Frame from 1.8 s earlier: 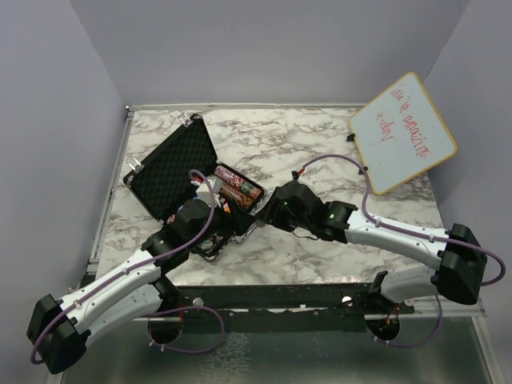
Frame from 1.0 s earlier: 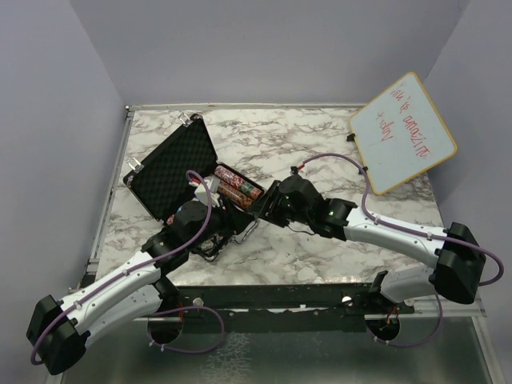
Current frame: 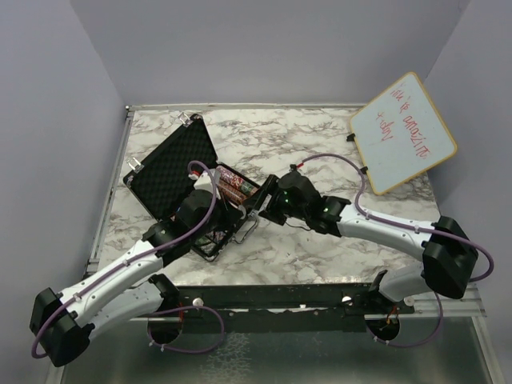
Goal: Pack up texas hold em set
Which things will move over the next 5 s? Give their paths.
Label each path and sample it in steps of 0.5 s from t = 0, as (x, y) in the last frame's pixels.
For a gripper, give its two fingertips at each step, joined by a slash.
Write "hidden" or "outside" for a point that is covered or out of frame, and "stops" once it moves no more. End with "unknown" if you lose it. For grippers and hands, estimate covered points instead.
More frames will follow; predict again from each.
grey poker chip: (242, 211) hidden hidden hidden hidden hidden hidden hidden (219, 236) hidden hidden
robot's left gripper: (241, 213)/(241, 213) (226, 238)/(226, 238) (215, 248)/(215, 248) (212, 248)/(212, 248) (212, 246)/(213, 246) (210, 245)/(213, 246) (209, 246)/(214, 247) (206, 241)/(219, 245) (197, 205)/(221, 208) (187, 191)/(214, 191) (186, 191)/(214, 191)
robot's right gripper: (246, 201)/(261, 212) (267, 208)/(281, 219) (268, 208)/(282, 219) (270, 207)/(284, 217) (272, 206)/(286, 216) (272, 206)/(287, 215) (272, 205)/(287, 215) (270, 208)/(284, 216) (235, 237)/(238, 237) (205, 241)/(208, 241) (206, 245)/(209, 245)

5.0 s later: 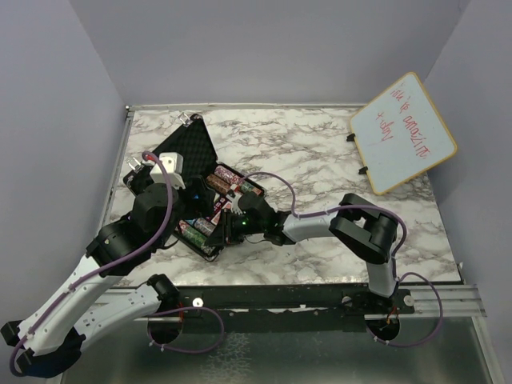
black poker case: (194, 188) (194, 188) (194, 188) (194, 188) (194, 188) (194, 188) (194, 188) (198, 189) (204, 197) (212, 207) (214, 209)
robot's left gripper: (186, 191)/(214, 191) (187, 191)/(215, 192) (188, 191)/(216, 191) (188, 190)/(217, 191) (185, 180)/(218, 181) (180, 141)/(213, 144) (161, 136)/(191, 139) (173, 143)/(189, 145) (212, 160)/(226, 162) (241, 197)/(252, 200) (229, 205)/(243, 205)
robot's right gripper: (206, 245)/(209, 245) (206, 245)/(209, 245) (207, 238)/(211, 238) (209, 247)/(211, 247) (219, 237)/(224, 238) (272, 207)/(286, 216) (300, 197)/(319, 207) (301, 198)/(321, 207) (305, 199)/(325, 208) (301, 201)/(321, 209) (277, 209)/(288, 211)

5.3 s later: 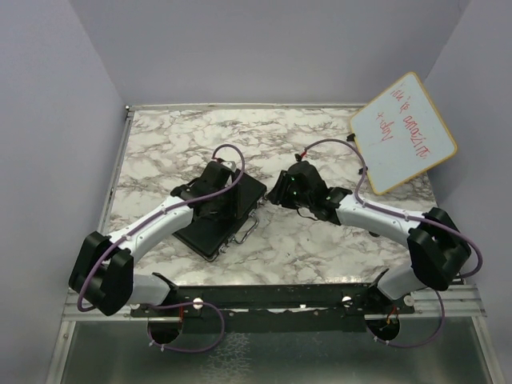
robot's left gripper: (229, 214)/(241, 214) (231, 212)/(240, 212) (231, 212)/(240, 212) (229, 212)/(240, 212) (213, 223)/(223, 221) (212, 232)/(219, 231) (212, 232)/(219, 230) (213, 231)/(220, 229) (213, 230)/(221, 229) (202, 213)/(228, 209) (168, 189)/(198, 188)
robot's right gripper: (269, 196)/(277, 198) (267, 201)/(268, 201) (267, 207)/(267, 207) (267, 203)/(267, 203) (237, 230)/(242, 230) (227, 244)/(230, 244) (230, 248)/(230, 248) (229, 249)/(229, 249) (229, 249)/(229, 249) (271, 212)/(279, 211) (330, 182)/(355, 181)

